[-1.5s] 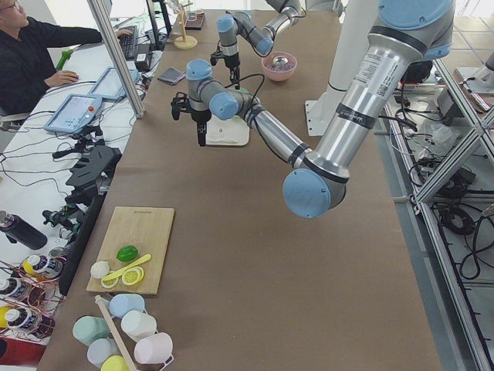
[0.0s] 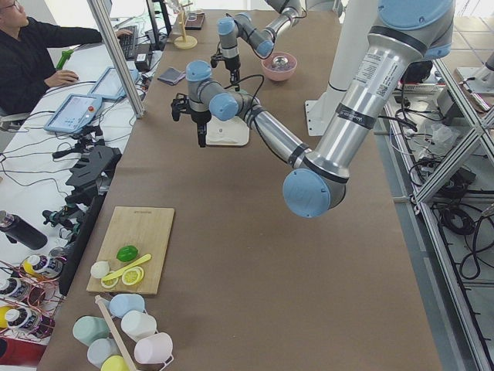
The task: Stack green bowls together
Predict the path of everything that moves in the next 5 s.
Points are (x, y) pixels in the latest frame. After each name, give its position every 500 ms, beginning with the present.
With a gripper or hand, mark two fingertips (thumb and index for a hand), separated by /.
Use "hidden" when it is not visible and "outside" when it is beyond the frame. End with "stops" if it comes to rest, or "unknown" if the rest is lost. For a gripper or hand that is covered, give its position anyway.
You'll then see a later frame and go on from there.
human hand on the right: (123, 36)/(133, 32) (123, 36)/(132, 32) (123, 36)/(132, 32) (123, 36)/(132, 32) (123, 36)/(132, 32) (123, 36)/(132, 32) (123, 36)/(132, 32) (120, 39)/(130, 35) (114, 46)/(126, 40) (110, 51)/(123, 43) (110, 51)/(123, 43)
robot's left gripper: (203, 147)/(203, 130) (203, 147)/(203, 130) (203, 147)/(203, 130) (203, 147)/(203, 130) (203, 147)/(203, 130) (203, 147)/(203, 130) (203, 147)/(203, 130) (202, 147)/(203, 131) (202, 148)/(202, 131) (192, 166)/(195, 148) (180, 191)/(184, 172)
robot's right gripper: (237, 93)/(237, 92) (237, 93)/(237, 93) (237, 93)/(237, 93) (237, 94)/(237, 93) (237, 94)/(237, 93) (237, 94)/(237, 94) (236, 96)/(236, 96) (235, 97)/(236, 92) (230, 84)/(233, 77) (225, 56)/(228, 48) (226, 30)/(225, 22)

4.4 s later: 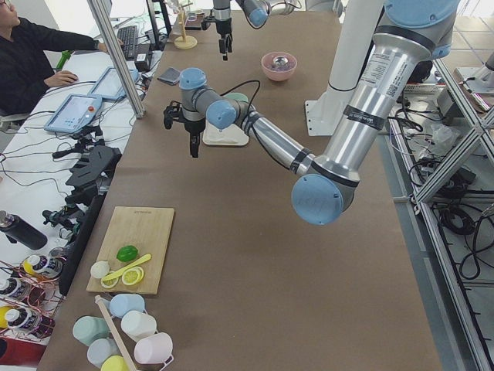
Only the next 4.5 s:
robot's left gripper: (196, 157)/(198, 139) (183, 187)/(186, 168) (182, 207)/(185, 186) (191, 227)/(194, 204) (192, 253)/(193, 228) (195, 256)/(193, 230) (199, 260)/(197, 233) (193, 255)/(191, 228) stops
robot's right gripper: (226, 63)/(230, 56) (224, 37)/(224, 28) (235, 19)/(234, 11) (247, 15)/(248, 8) (249, 14)/(250, 6) (247, 12)/(248, 5) (246, 12)/(248, 5) (244, 11)/(245, 4) stops

